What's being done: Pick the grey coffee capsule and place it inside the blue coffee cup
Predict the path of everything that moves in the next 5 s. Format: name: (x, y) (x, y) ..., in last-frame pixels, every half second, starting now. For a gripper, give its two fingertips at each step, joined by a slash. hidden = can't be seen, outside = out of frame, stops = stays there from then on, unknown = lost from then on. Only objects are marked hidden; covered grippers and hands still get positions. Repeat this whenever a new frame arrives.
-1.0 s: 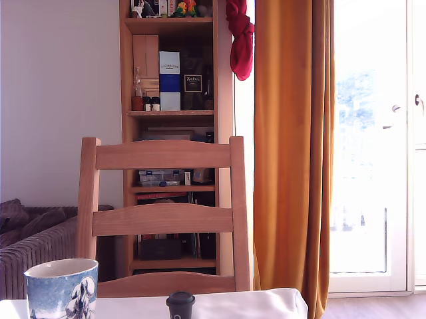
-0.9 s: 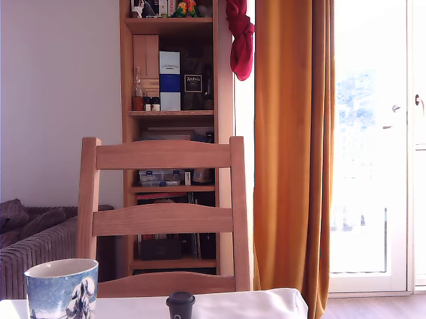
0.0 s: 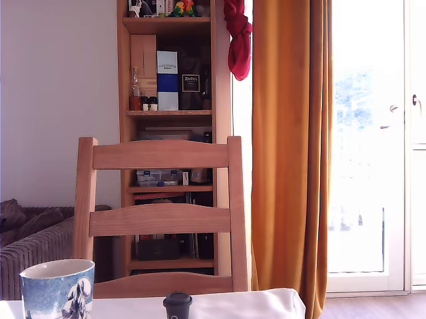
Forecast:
grey coffee capsule: (178, 310) (178, 310) (178, 310) (178, 310) (178, 310) (178, 310) (177, 310) (175, 309) (173, 309) (139, 277) (97, 238)
gripper: outside (73, 123)/(77, 116) (153, 188)/(181, 172) (165, 249)/(212, 237) (164, 285)/(211, 281) (163, 315)/(208, 314) (164, 309)/(206, 305) outside outside (157, 251)/(177, 248) (92, 249)/(113, 249)

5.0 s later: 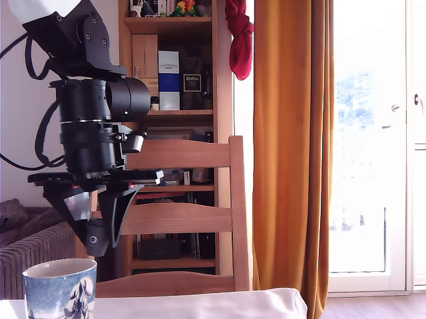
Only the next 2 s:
grey coffee capsule: (97, 238) (64, 239) hidden hidden hidden
gripper: (92, 249)/(113, 249) (57, 249)/(79, 251) (37, 248)/(76, 253) (71, 213)/(87, 214) (64, 144)/(64, 143)

